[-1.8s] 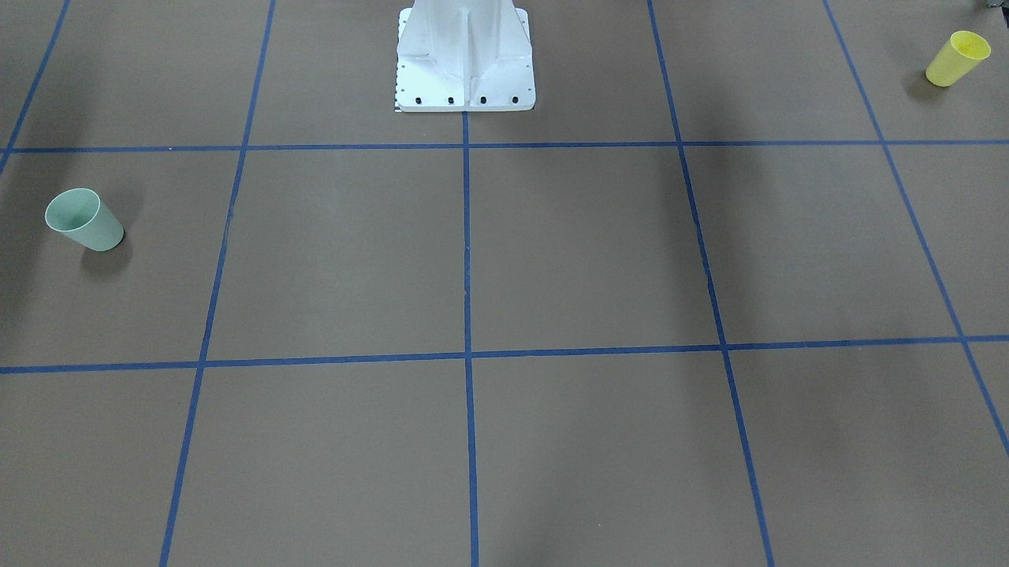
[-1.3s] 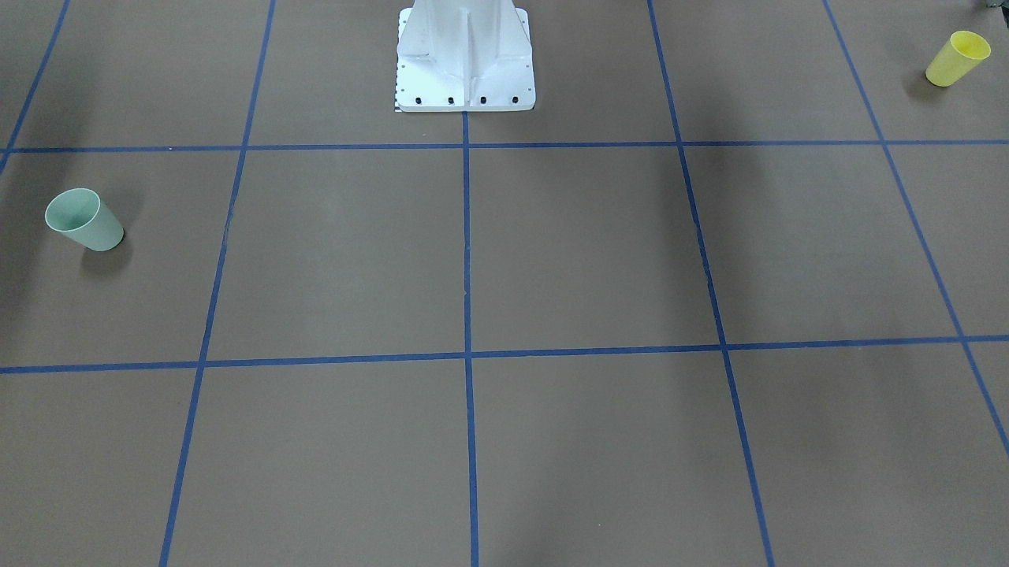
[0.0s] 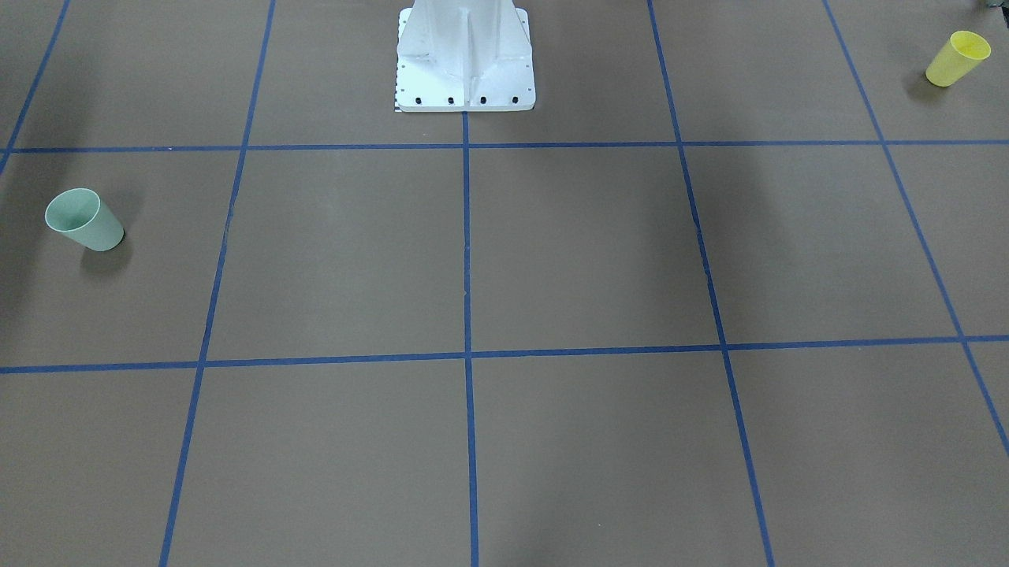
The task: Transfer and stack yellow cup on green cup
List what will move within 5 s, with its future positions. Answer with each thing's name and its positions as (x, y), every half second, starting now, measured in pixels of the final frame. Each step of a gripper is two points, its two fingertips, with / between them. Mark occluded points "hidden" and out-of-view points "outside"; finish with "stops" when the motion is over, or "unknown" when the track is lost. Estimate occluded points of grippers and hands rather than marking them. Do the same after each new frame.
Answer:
robot's left gripper: outside outside outside outside outside outside outside outside outside (978, 42)/outside (954, 49)/(995, 70)

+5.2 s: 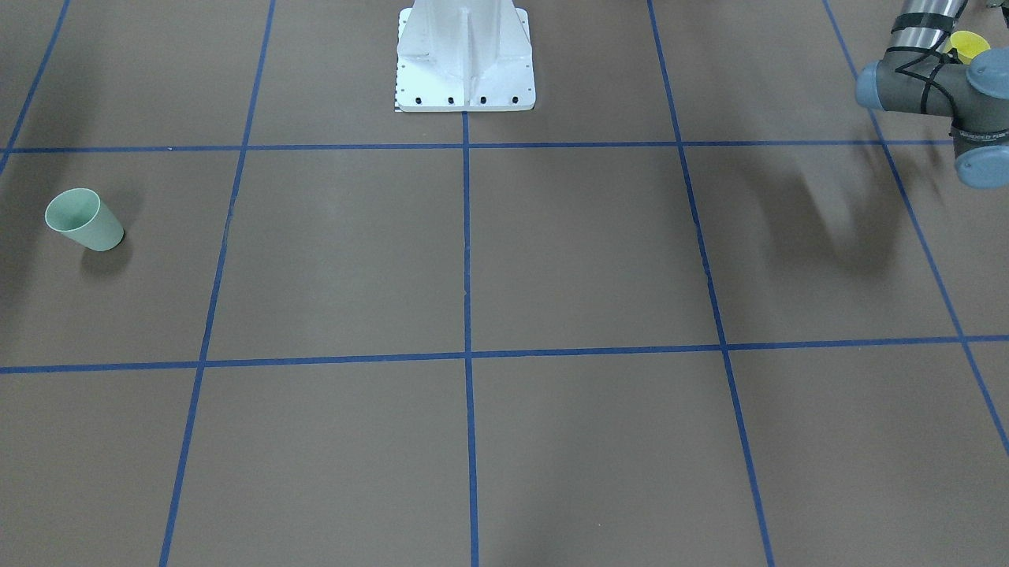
yellow cup: (957, 58) (957, 58) (958, 59) (960, 60) (961, 60) (965, 59) (969, 58) (973, 57) (983, 45) (990, 38) hidden
robot's left gripper: (951, 52)/(992, 74) (950, 61)/(988, 83) (942, 59)/(980, 77) (938, 54)/(976, 69) (940, 50)/(979, 63) (941, 49)/(980, 60) (944, 46)/(983, 57) (948, 45)/(981, 55) (964, 38)/(992, 50) (992, 13)/outside outside

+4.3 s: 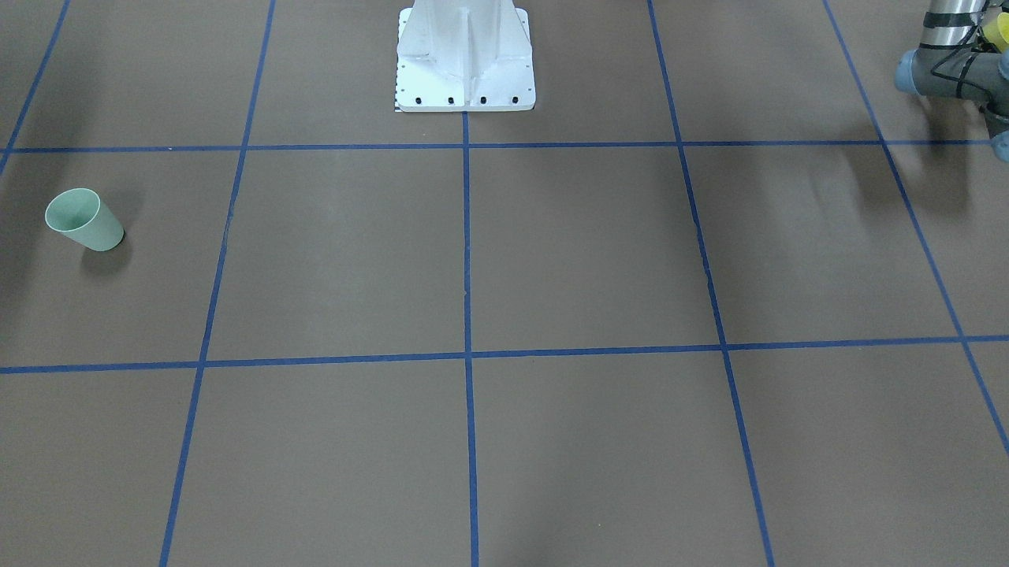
yellow cup: (990, 38) hidden hidden hidden hidden hidden (990, 221) (937, 214) (844, 203) (750, 192) (691, 189)
robot's left gripper: (979, 25)/(1005, 39) outside outside outside outside outside outside (948, 244)/(909, 225) (840, 224)/(808, 187) (737, 219)/(714, 176) (673, 219)/(653, 173)

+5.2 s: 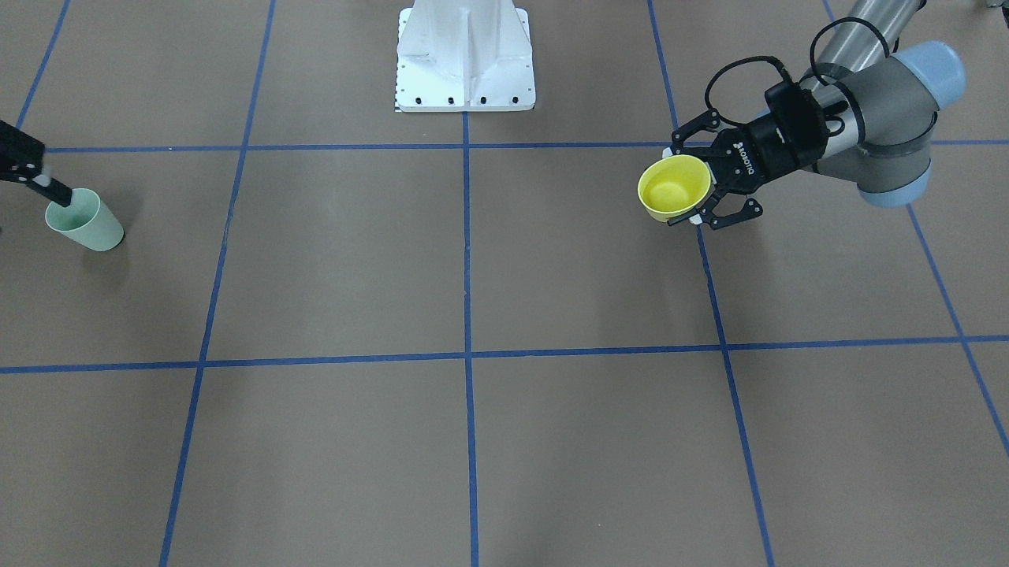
yellow cup: (673, 189) (635, 209) (596, 228) (562, 215) (541, 206) (541, 205) (541, 204) (541, 203) (542, 202) (532, 204) (498, 219)
robot's left gripper: (665, 222)/(645, 176) (633, 249)/(614, 203) (588, 260)/(573, 216) (542, 241)/(530, 199) (531, 235)/(518, 193) (529, 231)/(517, 189) (529, 231)/(517, 189) (529, 230)/(517, 188) (529, 228)/(517, 186) (527, 224)/(515, 178) (532, 226)/(517, 171)
robot's right gripper: (48, 202)/outside (284, 181)/(216, 209) (437, 162)/(369, 186) (527, 164)/(458, 184) (552, 182)/(482, 196) (540, 201)/(471, 212) (536, 201)/(470, 212) (536, 204)/(479, 213) (534, 203)/(494, 211) (516, 211)/(510, 212) (486, 230)/(481, 230)

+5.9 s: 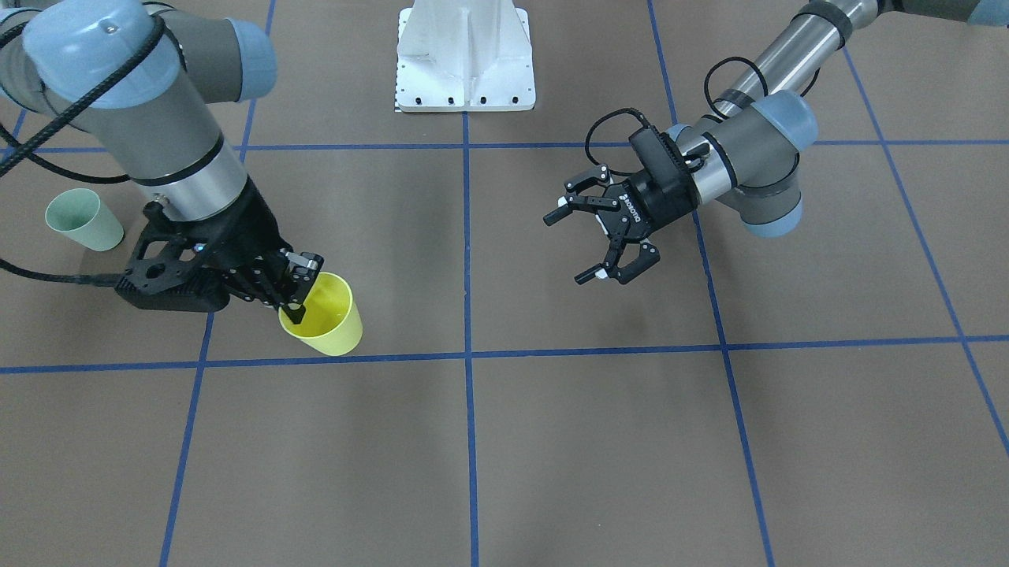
yellow cup: (323, 315) (231, 317) (160, 307) (99, 285) (32, 260) (5, 236) (15, 214) (29, 206) (48, 208) (66, 210) (76, 211)
robot's left gripper: (567, 276)/(540, 221) (673, 352)/(625, 300) (841, 390)/(772, 347) (987, 349)/(909, 321) outside/(1004, 256) outside outside outside stops
robot's right gripper: (298, 319)/(295, 318) (190, 331)/(187, 331) (119, 313)/(115, 313) (25, 287)/(22, 287) outside outside outside outside (5, 200)/(2, 200) (12, 201)/(9, 201) (31, 197)/outside

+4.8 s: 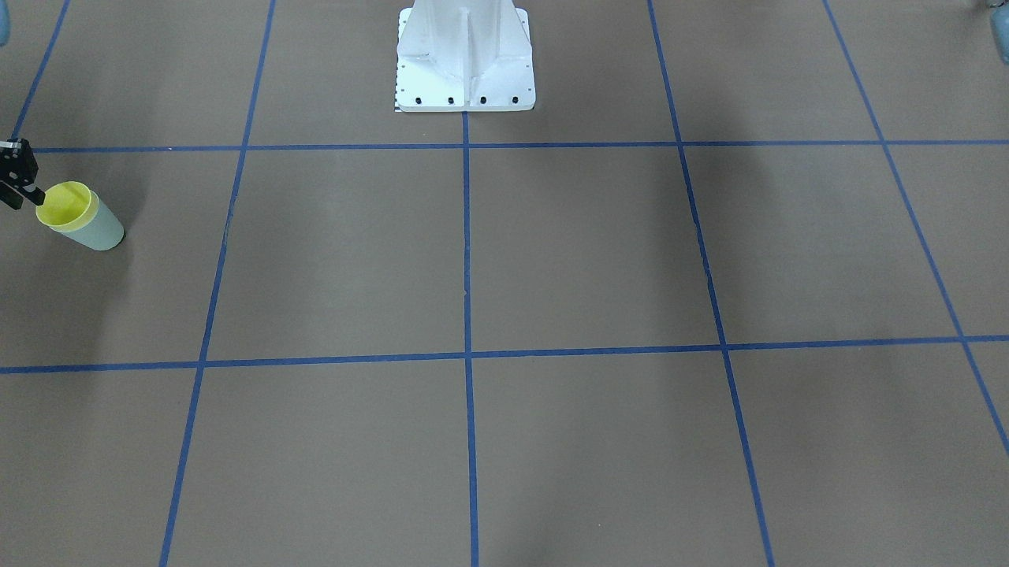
robot's left gripper: outside outside outside outside outside/(1000, 181) outside stops
robot's right gripper: (24, 199)/(3, 203) (27, 193)/outside outside outside outside stops

